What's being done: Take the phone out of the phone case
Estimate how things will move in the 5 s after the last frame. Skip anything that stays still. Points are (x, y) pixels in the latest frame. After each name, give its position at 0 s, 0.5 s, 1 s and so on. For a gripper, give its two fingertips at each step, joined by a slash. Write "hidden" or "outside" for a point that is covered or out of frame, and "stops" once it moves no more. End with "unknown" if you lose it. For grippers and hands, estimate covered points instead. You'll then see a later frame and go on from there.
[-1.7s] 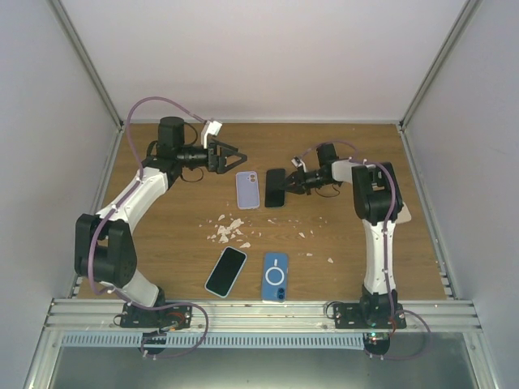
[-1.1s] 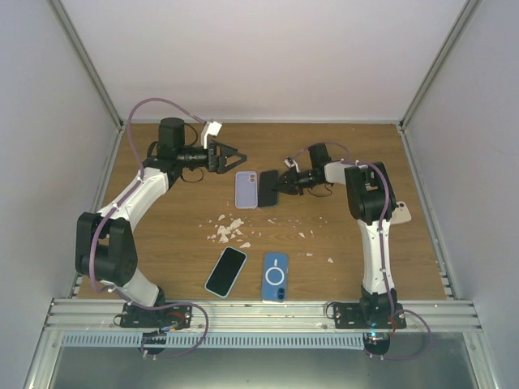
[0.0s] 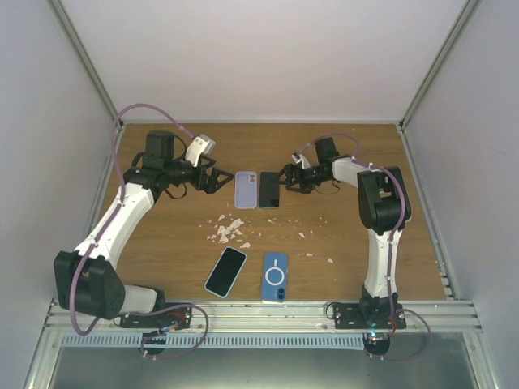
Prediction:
teal phone with black screen: (225, 271) (225, 271) (225, 271) (225, 271) (213, 269) (198, 267) (192, 268) (192, 268) (192, 268) (195, 264) (210, 235)
light blue phone case: (225, 271) (225, 271) (225, 271) (225, 271) (213, 269) (198, 267) (192, 268) (192, 268) (192, 268) (195, 264) (210, 235)
robot's left gripper: (214, 162)/(232, 177) (228, 220)/(236, 250) (234, 244)/(233, 277) (241, 256)/(234, 288) (240, 249)/(235, 280) (211, 231)/(213, 261) (192, 221)/(189, 252) (196, 251)/(178, 278) (203, 260)/(182, 284) (203, 258)/(188, 278) (217, 228)/(209, 251)
robot's right gripper: (274, 180)/(287, 188) (284, 171)/(299, 173) (289, 169)/(307, 169) stops

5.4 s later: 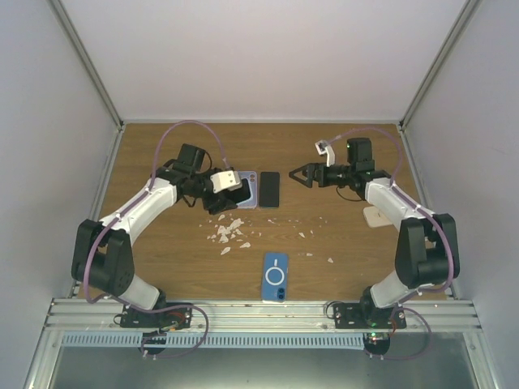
teal phone with black screen: (227, 195) (253, 193) (260, 191) (268, 188) (275, 188) (279, 192) stops
light blue phone case: (227, 195) (253, 193) (260, 191) (268, 188) (275, 188) (279, 192) stops
robot's left gripper: (230, 185)/(236, 207) (251, 182)/(262, 202) (262, 175)/(274, 195) (267, 175)/(280, 196) (267, 169)/(282, 197) (243, 164)/(253, 190) (245, 182)/(249, 200) (246, 188)/(249, 202) (249, 192)/(252, 205) (250, 193)/(252, 202) (250, 192)/(252, 198)
robot's right gripper: (291, 174)/(303, 173) (285, 177)/(292, 177) (277, 182)/(283, 181) (279, 181)/(280, 181) (286, 178)/(287, 178) (290, 184)/(290, 183) stops

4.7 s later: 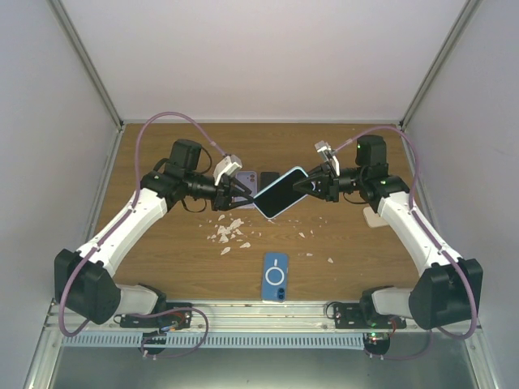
teal phone with black screen: (282, 192) (282, 193) (281, 202) (282, 202) (282, 201) (282, 199) (282, 198) (282, 200) (279, 204) (283, 205) (285, 199)
light blue phone case: (282, 192) (282, 193) (281, 202) (282, 202) (282, 201) (282, 199) (282, 198) (282, 200) (279, 204) (283, 205) (285, 199)
robot's left gripper: (249, 192)/(252, 199) (249, 191)/(252, 195) (247, 188)/(251, 194) (247, 191)/(247, 204) (252, 199)/(252, 210) (252, 198)/(252, 206) (252, 198)/(253, 202) (256, 204)/(257, 207) (258, 209)/(258, 212) (270, 218)/(270, 221) (273, 211)/(274, 214)
robot's right gripper: (293, 186)/(293, 184) (293, 186)/(293, 184) (294, 194)/(293, 192) (295, 193)/(294, 191) (295, 193)/(294, 191) (294, 192)/(293, 190) (292, 191)/(292, 189) (290, 192)/(290, 190) (285, 195)/(285, 193) (283, 192)/(282, 190) (282, 183)/(281, 181)

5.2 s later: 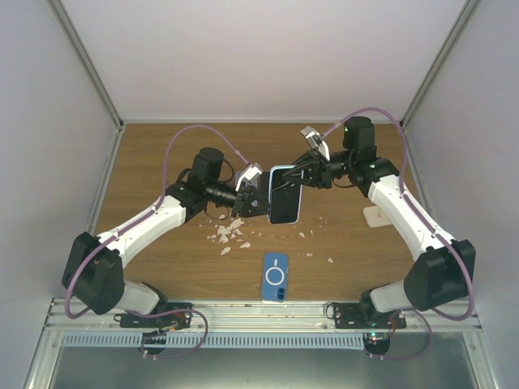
teal phone with black screen: (285, 194) (284, 180) (279, 168) (268, 164) (261, 166) (258, 169) (255, 169) (253, 166) (251, 164) stops
light blue phone case: (285, 194) (284, 180) (279, 168) (268, 164) (261, 166) (258, 169) (255, 169) (253, 166) (251, 164) stops
robot's left gripper: (275, 207)/(275, 210) (274, 200)/(274, 201) (267, 180)/(267, 180) (257, 176)/(258, 175) (253, 180)/(254, 178) (252, 181)/(253, 179) (251, 181)/(252, 179) (250, 178)/(250, 176) (249, 173)/(250, 171) stops
robot's right gripper: (282, 178)/(281, 177) (283, 168)/(282, 167) (288, 163)/(287, 160) (287, 156)/(299, 143) (264, 171)/(277, 152) (254, 185)/(262, 167) (254, 186)/(261, 168) (253, 179)/(258, 168) (254, 171)/(256, 165) (257, 167)/(257, 166) (258, 166)/(258, 164)

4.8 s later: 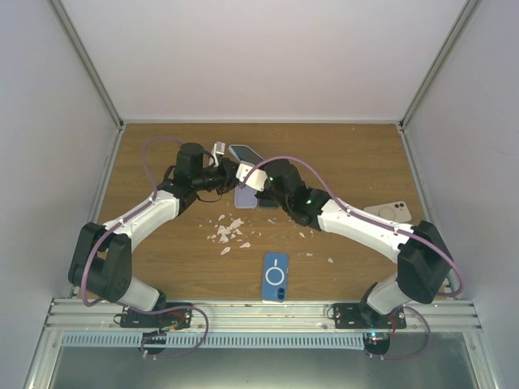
teal phone with black screen: (251, 162) (250, 159) (261, 148) (277, 136) (290, 132) (299, 131) (303, 132) stops
light blue phone case: (251, 163) (249, 162) (243, 161) (237, 160) (230, 161) (219, 164) (218, 172) (220, 180) (219, 186) (218, 189) (218, 191)
robot's left gripper: (249, 173)/(250, 171) (248, 172)/(249, 170) (246, 169)/(248, 168) (226, 175)/(227, 175) (219, 174)/(221, 173) (207, 174)/(209, 174) (207, 186)/(209, 186) (209, 190)/(211, 190) (209, 195)/(210, 195) (209, 199)/(210, 198) (204, 201)/(211, 198)
robot's right gripper: (257, 166)/(258, 165) (258, 165)/(259, 163) (259, 162)/(260, 160) (289, 137)/(290, 136) (299, 141)/(301, 140) (307, 139)/(309, 138) (314, 140)/(316, 139) stops

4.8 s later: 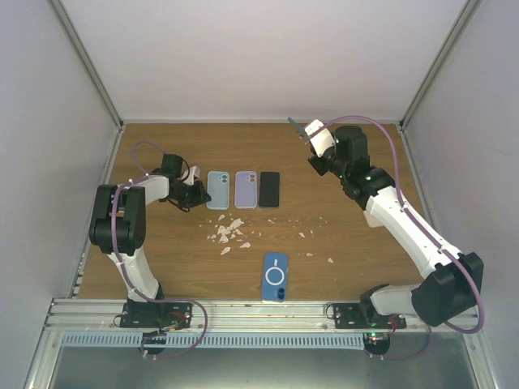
teal phone with black screen: (304, 135) (304, 131) (307, 110) (293, 93) (270, 120) (263, 124) (256, 127) (249, 130) (246, 139) (253, 157) (264, 170)
robot's left gripper: (207, 200)/(210, 199) (199, 195)/(211, 190) (194, 138)/(207, 134) (196, 114)/(206, 114) (208, 133)/(211, 128) (235, 134)/(237, 129) (245, 128)/(245, 126) (234, 121)/(234, 120) (232, 128)/(232, 128) (238, 143)/(239, 144) (256, 162)/(255, 164)
robot's right gripper: (313, 141)/(314, 140) (313, 137)/(314, 135) (318, 120)/(319, 118) (306, 111)/(308, 109) (281, 140)/(281, 138) (272, 149)/(272, 148) (271, 155)/(271, 154) (275, 161)/(275, 153) (281, 163)/(290, 137) (283, 170)/(296, 139) (277, 185)/(279, 168)

